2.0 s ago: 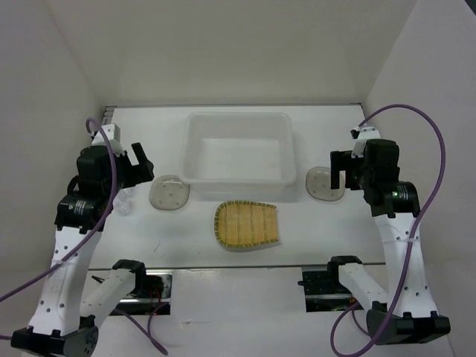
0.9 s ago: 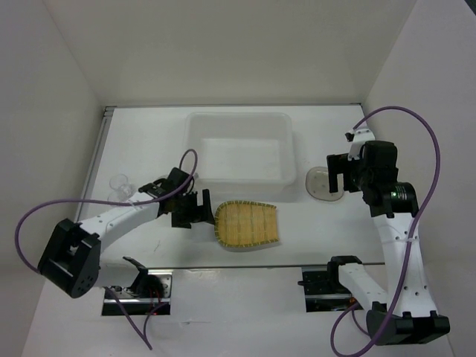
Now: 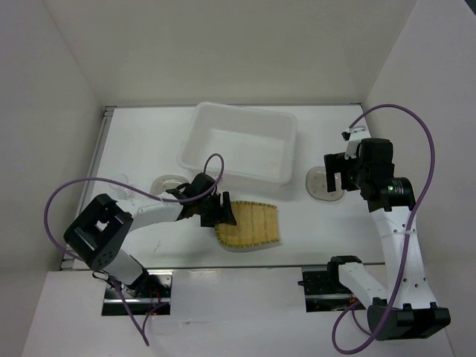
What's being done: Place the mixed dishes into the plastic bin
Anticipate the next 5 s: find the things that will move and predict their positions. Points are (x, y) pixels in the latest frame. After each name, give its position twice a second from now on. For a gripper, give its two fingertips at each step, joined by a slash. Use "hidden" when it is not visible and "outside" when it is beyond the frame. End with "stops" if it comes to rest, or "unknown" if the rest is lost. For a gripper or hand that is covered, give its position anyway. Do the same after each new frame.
woven bamboo tray: (247, 225) (259, 232) (248, 222) (249, 145) (229, 132) (233, 149) (234, 157) stops
robot's left gripper: (221, 226)/(236, 224) (233, 231)/(233, 231) (224, 215)/(224, 215) (232, 139)/(232, 139) (208, 130)/(208, 130) (213, 146)/(213, 146) (200, 160)/(215, 159) (180, 85)/(207, 80) (173, 141)/(199, 136) (175, 139)/(200, 134) (175, 148)/(200, 143)
robot's right gripper: (329, 180)/(357, 175) (329, 180)/(357, 175) (329, 180)/(357, 175) (330, 180)/(359, 175) (331, 180)/(361, 175) (331, 181)/(360, 176) (331, 181)/(360, 176) (336, 178)/(367, 174) (335, 192)/(361, 186) (356, 186)/(380, 191) (349, 189)/(370, 194)

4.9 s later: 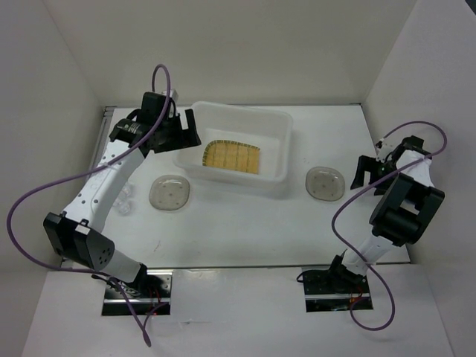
smoky glass plate: (325, 184) (325, 184) (323, 184) (314, 185) (317, 186) (313, 169) (295, 147) (261, 129) (231, 138) (225, 155) (225, 156)
robot's left gripper: (175, 147)/(200, 142) (173, 148)/(198, 143) (170, 153)/(195, 148) (167, 158)/(193, 151) (158, 157)/(184, 151) (150, 155)/(176, 148) (147, 155)/(173, 148) (138, 167)/(166, 158) (134, 177)/(161, 166) (138, 184)/(164, 173) (141, 190)/(167, 181)
robot's right gripper: (352, 189)/(374, 194) (334, 188)/(354, 192) (332, 189)/(342, 192) (330, 191)/(330, 191) (336, 193)/(336, 193) (329, 173)/(329, 173) (321, 148)/(321, 148) (285, 123)/(285, 123) (249, 143)/(249, 143) (240, 155)/(246, 157) (238, 120)/(254, 124)

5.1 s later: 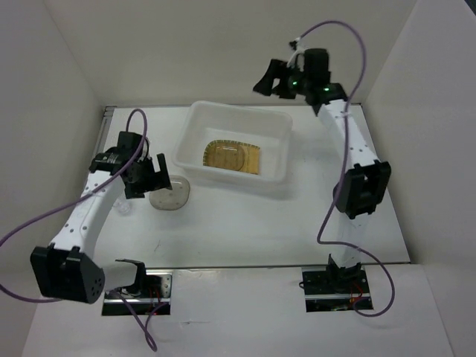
smoky glass plate: (170, 193) (170, 193) (170, 193) (171, 192) (180, 191) (177, 189) (166, 177) (153, 172) (143, 128) (189, 118) (226, 126)
robot's left gripper: (146, 195)/(171, 188) (149, 196)/(172, 190) (147, 192)/(170, 187) (153, 191)/(170, 188) (164, 189)/(165, 189) (160, 188)/(161, 188) (144, 171)/(144, 171) (131, 172)/(131, 172) (124, 129)/(124, 129) (175, 117)/(175, 117) (211, 125)/(211, 125)
robot's right gripper: (254, 89)/(271, 92) (307, 80)/(320, 83) (302, 90)/(311, 94) (302, 94)/(311, 97) (301, 96)/(311, 99) (301, 97)/(311, 101) (300, 101)/(310, 104) (300, 101)/(310, 105) (299, 105)/(309, 109) (299, 108)/(309, 112) (303, 108)/(314, 111)

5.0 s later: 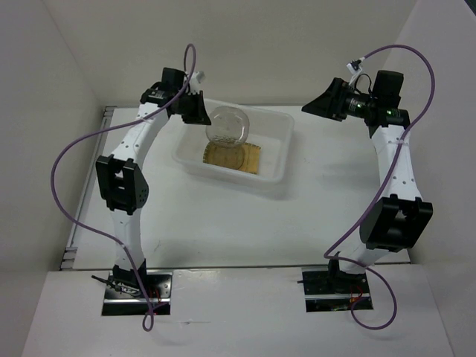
smoky glass plate: (227, 126) (227, 144) (226, 151) stops
clear plastic cup: hidden (122, 186) hidden (122, 186) (122, 186) (122, 186) (122, 186) (120, 182) (108, 136) (169, 93) (249, 124)
robot's left gripper: (210, 123)/(210, 123) (212, 142)/(212, 142) (204, 140)/(216, 139) (121, 107)/(140, 100) (105, 179)/(124, 166) (101, 191)/(118, 179) (110, 194)/(122, 186) (109, 185)/(109, 185) (102, 140)/(102, 140) (163, 96)/(163, 96) (243, 124)/(243, 124)
robot's right gripper: (303, 108)/(313, 111) (305, 108)/(316, 111) (307, 109)/(318, 113) (307, 115)/(317, 120) (303, 120)/(313, 125) (304, 121)/(314, 126) (305, 121)/(315, 126) (305, 121)/(315, 126) (305, 121)/(315, 126) (305, 123)/(315, 128) (308, 122)/(319, 127)

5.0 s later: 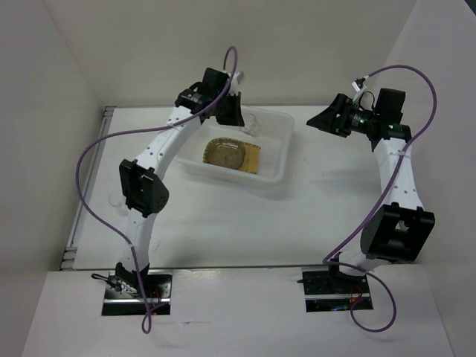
clear plastic cup: (250, 124) (268, 155) (270, 165) stops
clear plastic cup: (121, 202) (121, 202) (121, 202) (121, 202) (121, 202) (121, 202) (121, 202) (122, 202) (128, 187) (145, 124) (219, 110)
robot's left gripper: (243, 124)/(243, 124) (261, 155)/(261, 155) (261, 165)/(264, 166) (256, 153)/(264, 155) (164, 111)/(187, 103) (120, 188)/(137, 173) (120, 198)/(136, 184) (126, 199)/(139, 189) (134, 191)/(134, 191) (150, 115)/(150, 115) (225, 107)/(225, 107)

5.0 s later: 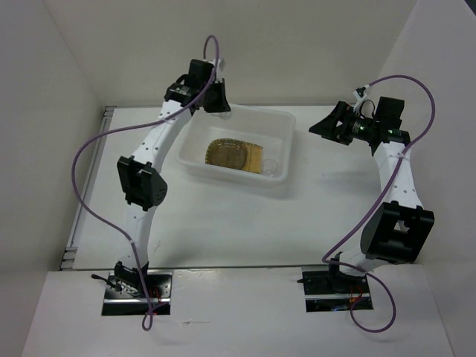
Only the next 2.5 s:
clear plastic cup: (220, 110) (259, 125) (272, 145) stops
robot's left gripper: (229, 109)/(229, 109) (267, 126)/(267, 126) (275, 147)/(275, 147) (274, 143)/(279, 144) (240, 108)/(255, 108) (172, 128)/(196, 125)
robot's right gripper: (310, 129)/(322, 135) (311, 129)/(324, 134) (311, 133)/(323, 137) (310, 135)/(323, 139) (317, 133)/(335, 137) (326, 139)/(348, 141)

